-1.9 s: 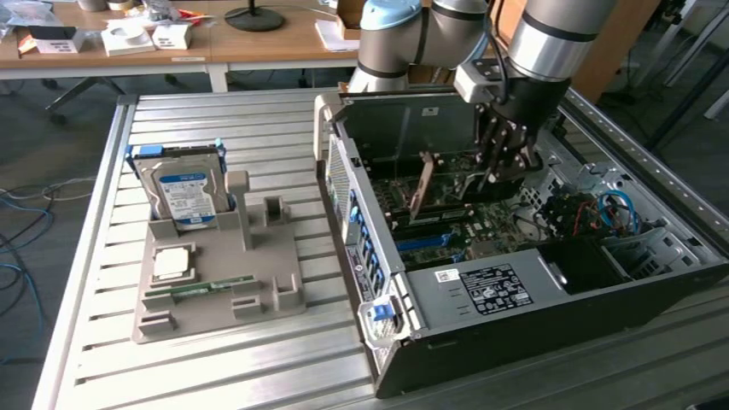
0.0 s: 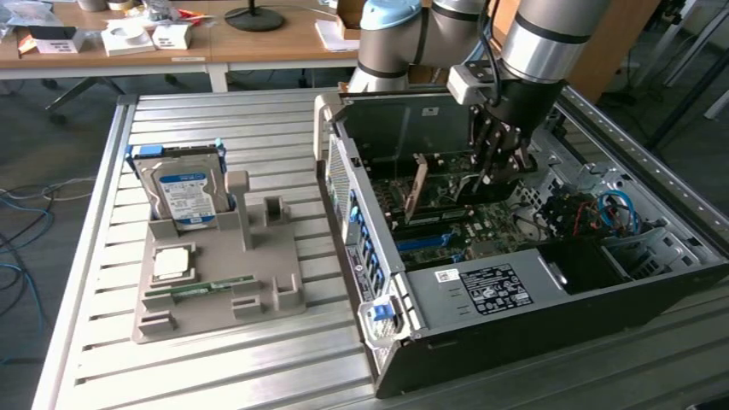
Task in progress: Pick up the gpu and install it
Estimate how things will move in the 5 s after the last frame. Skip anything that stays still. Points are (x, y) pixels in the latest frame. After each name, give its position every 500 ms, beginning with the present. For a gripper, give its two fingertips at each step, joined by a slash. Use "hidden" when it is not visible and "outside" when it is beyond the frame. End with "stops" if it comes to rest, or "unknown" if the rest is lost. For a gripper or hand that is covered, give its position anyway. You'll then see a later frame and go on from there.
graphics card with metal bracket: (462, 189) (462, 190) (461, 192) (461, 193) (460, 194) (460, 195) (461, 197) (458, 198) (455, 199) (453, 201) (452, 204)
gripper: (475, 182)/(480, 190) (474, 182)/(479, 191) (473, 185)/(478, 193) (473, 187)/(477, 195) (472, 187)/(477, 196) (473, 189)/(478, 198) (474, 191)/(479, 200) (471, 191)/(475, 200) (467, 192)/(472, 201) (465, 195)/(470, 203) (463, 198)/(467, 207)

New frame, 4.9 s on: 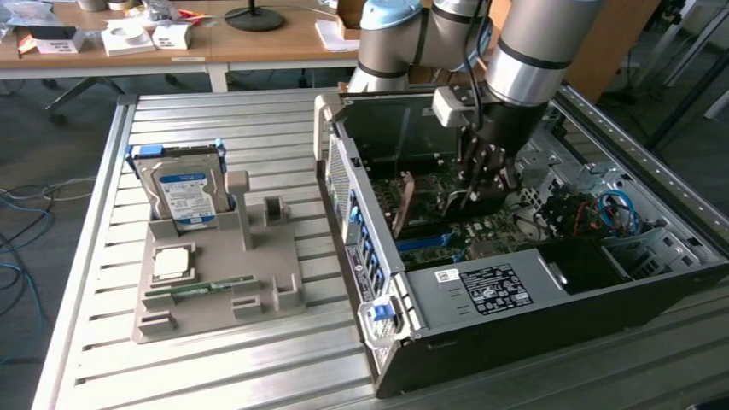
graphics card with metal bracket: (452, 204) (451, 205) (448, 207) (446, 207) (446, 207) (445, 208) (444, 208) (442, 209) stops
gripper: (463, 197)/(468, 206) (461, 200)/(466, 209) (460, 201)/(465, 210) (458, 201)/(462, 210) (457, 201)/(462, 210) (456, 202)/(461, 211) (457, 203)/(461, 212) (454, 204)/(459, 213) stops

